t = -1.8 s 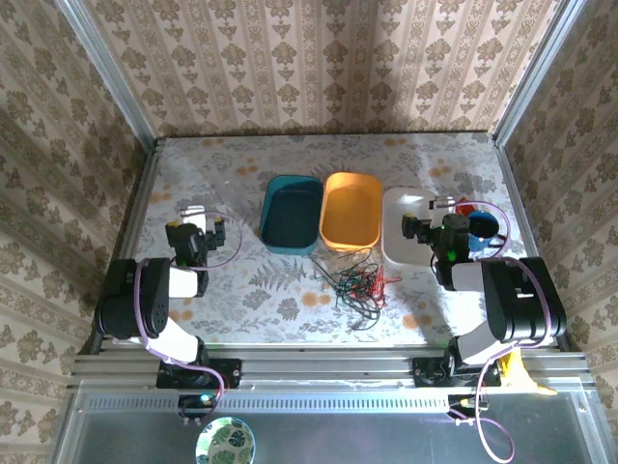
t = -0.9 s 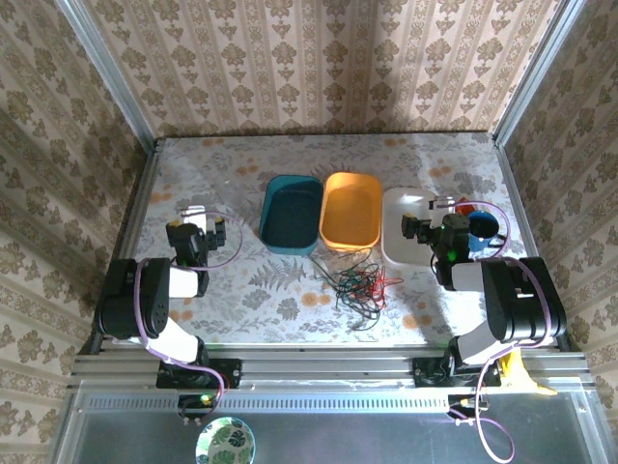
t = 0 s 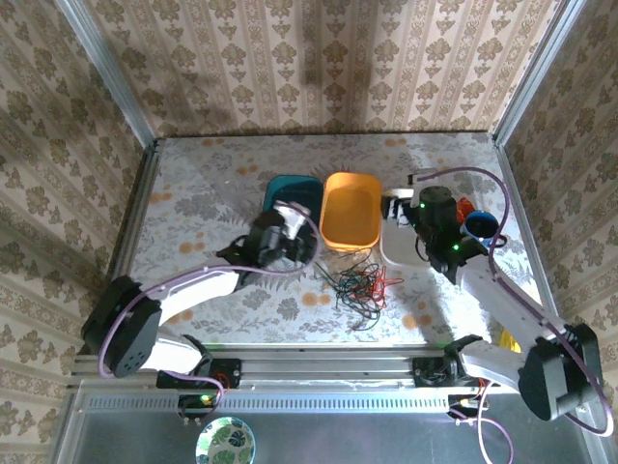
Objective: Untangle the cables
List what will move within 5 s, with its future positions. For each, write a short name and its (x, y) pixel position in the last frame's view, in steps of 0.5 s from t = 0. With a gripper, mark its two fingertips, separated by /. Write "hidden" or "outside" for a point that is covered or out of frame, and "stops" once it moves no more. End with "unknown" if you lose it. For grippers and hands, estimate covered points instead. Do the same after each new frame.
long red cable: (377, 287) (377, 287) (377, 289) (377, 291) (379, 290) (384, 268) (395, 237) (417, 200) (431, 186) (441, 210) (449, 246)
short red cable: (368, 284) (368, 284) (367, 284) (367, 284) (367, 284) (366, 280) (365, 276) (365, 276) (365, 276) (359, 274) (351, 272)
green cable: (351, 286) (351, 286) (351, 285) (351, 284) (351, 284) (352, 282) (352, 280) (352, 280) (352, 280) (347, 278) (340, 275)
robot's left gripper: (285, 219)/(315, 235) (339, 251)/(357, 280) (342, 251)/(359, 279) (340, 248)/(358, 276) (340, 247)/(359, 275) (340, 247)/(360, 274) (340, 247)/(359, 274) (339, 248)/(359, 274) (339, 248)/(359, 274) (319, 251)/(344, 271) (307, 251)/(335, 267)
robot's right gripper: (391, 195)/(422, 193) (379, 276)/(406, 273) (380, 286)/(405, 284) (388, 280)/(412, 280) (388, 278)/(393, 278) (388, 260)/(389, 260) (413, 199)/(414, 199) (447, 157)/(448, 157) (479, 117)/(480, 117) (524, 106)/(526, 107) (538, 108)/(539, 108)

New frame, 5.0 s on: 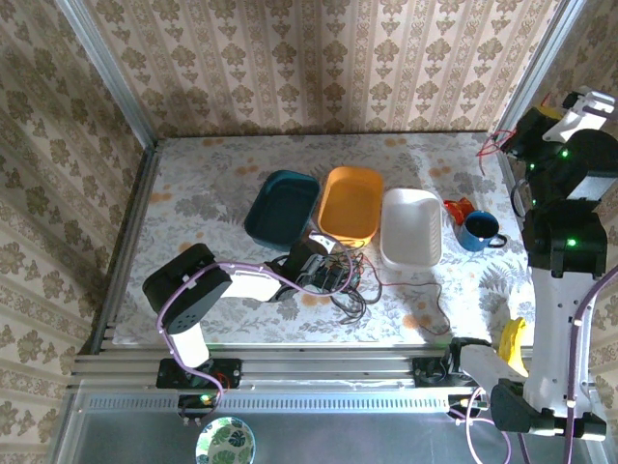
long red cable: (449, 246) (436, 255) (423, 263) (410, 271) (410, 270) (409, 269) (409, 266) (409, 254) (409, 243) (410, 234) (411, 234)
robot's right gripper: (537, 108)/(538, 108) (430, 186)/(430, 186) (417, 206)/(438, 216) (395, 264)/(417, 267) (394, 289)/(416, 290) (393, 295)/(407, 294) (386, 257)/(387, 257) (395, 185)/(396, 185) (426, 195)/(427, 195) (414, 208)/(415, 208) (414, 222)/(422, 227)

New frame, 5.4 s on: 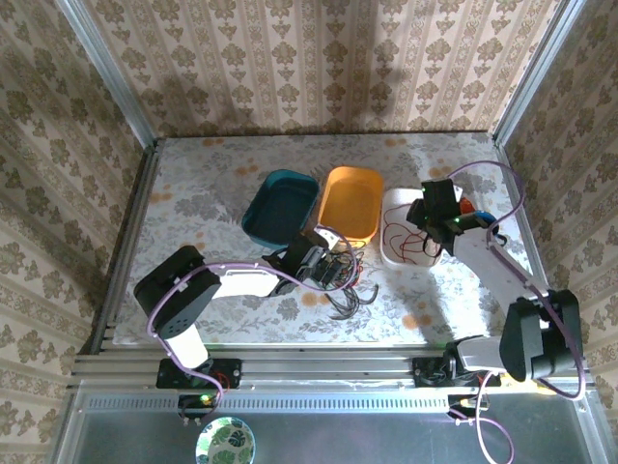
short red cable: (350, 271) (350, 271) (350, 271) (354, 268) (370, 248) (392, 219) (418, 187) (447, 145) (440, 182) (417, 230) (411, 242)
robot's right gripper: (418, 211)/(435, 219) (358, 250)/(372, 247) (356, 261)/(364, 259) (358, 255)/(359, 254) (386, 200)/(387, 200) (435, 142)/(436, 142) (486, 100)/(487, 100) (504, 64)/(506, 64) (466, 121)/(467, 121) (433, 200)/(434, 200) (418, 225)/(418, 225)

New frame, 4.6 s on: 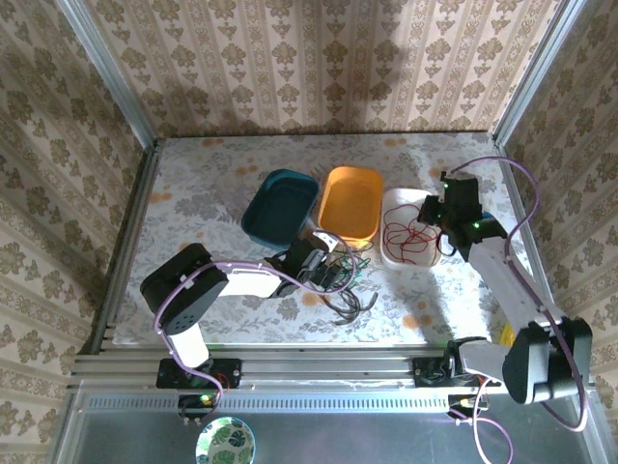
white bin: (411, 228) (411, 228) (411, 228) (413, 228) (418, 229) (422, 230) (419, 230) (417, 220) (416, 213) (415, 205) (414, 199)
long red cable: (412, 234) (412, 234) (412, 234) (414, 234) (417, 235) (420, 237) (417, 237) (413, 228) (413, 220) (412, 212) (411, 205)
short red cable: (413, 234) (410, 244) (409, 242) (411, 242) (414, 243) (417, 244) (414, 244) (410, 235) (410, 227) (409, 219) (408, 213)
robot's right gripper: (430, 204)/(431, 204) (416, 228)/(416, 228) (410, 208)/(428, 213) (370, 243)/(387, 240) (357, 256)/(370, 253) (364, 251)/(377, 248) (385, 288)/(398, 287) (407, 267)/(421, 270) (385, 237)/(399, 238) (366, 257)/(378, 256) (367, 263)/(375, 262)

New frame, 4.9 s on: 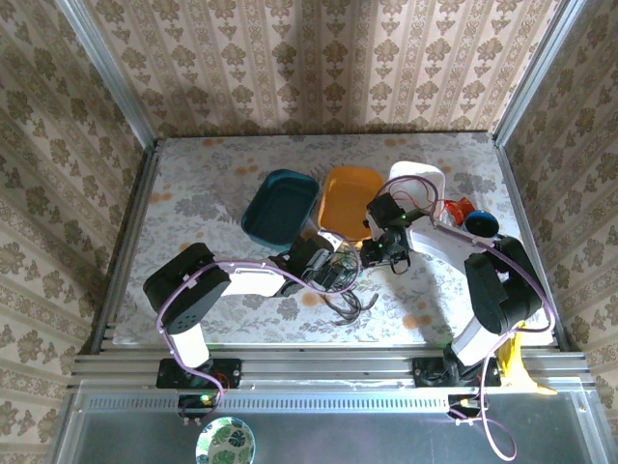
short black cable: (345, 287) (348, 284) (354, 277) (372, 253) (390, 212) (381, 183) (361, 191) (348, 201) (344, 206) (345, 209) (356, 206)
coiled black cable: (348, 304) (347, 304) (350, 300) (369, 285) (396, 269) (416, 262) stops
robot's right gripper: (367, 262)/(376, 261) (365, 266)/(373, 264) (375, 261)/(376, 261) (395, 225)/(396, 225) (434, 180)/(435, 181) (421, 166)/(422, 166) (389, 164)/(390, 164) (384, 180)/(385, 181) (364, 194)/(365, 194) (377, 189)/(378, 189) (395, 181)/(395, 181)

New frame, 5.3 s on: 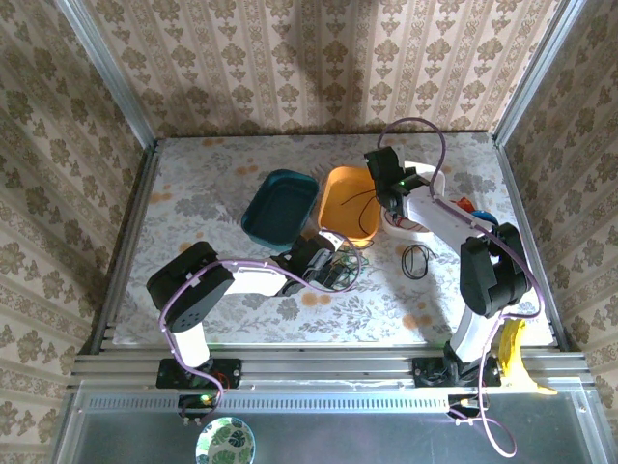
short black cable: (363, 205) (344, 215) (349, 213) stops
coiled black cable: (416, 262) (416, 262) (416, 262) (416, 262) (416, 262) (412, 256) (395, 201) (389, 202) (383, 202) (377, 202) (371, 202)
robot's left gripper: (310, 244)/(337, 264) (310, 244)/(337, 264) (310, 244)/(337, 264) (310, 243)/(337, 263) (310, 243)/(336, 262) (310, 243)/(336, 263) (310, 242)/(337, 262) (308, 234)/(336, 253) (321, 188)/(348, 209) (347, 202)/(367, 222) (363, 205)/(367, 208)
robot's right gripper: (401, 177)/(402, 177) (368, 183)/(369, 183) (359, 194)/(376, 190) (391, 214)/(409, 215) (409, 257)/(421, 261) (411, 245)/(411, 245) (388, 189)/(389, 189) (385, 184)/(386, 184) (378, 192)/(378, 192) (373, 196)/(373, 196) (369, 198)/(370, 198)

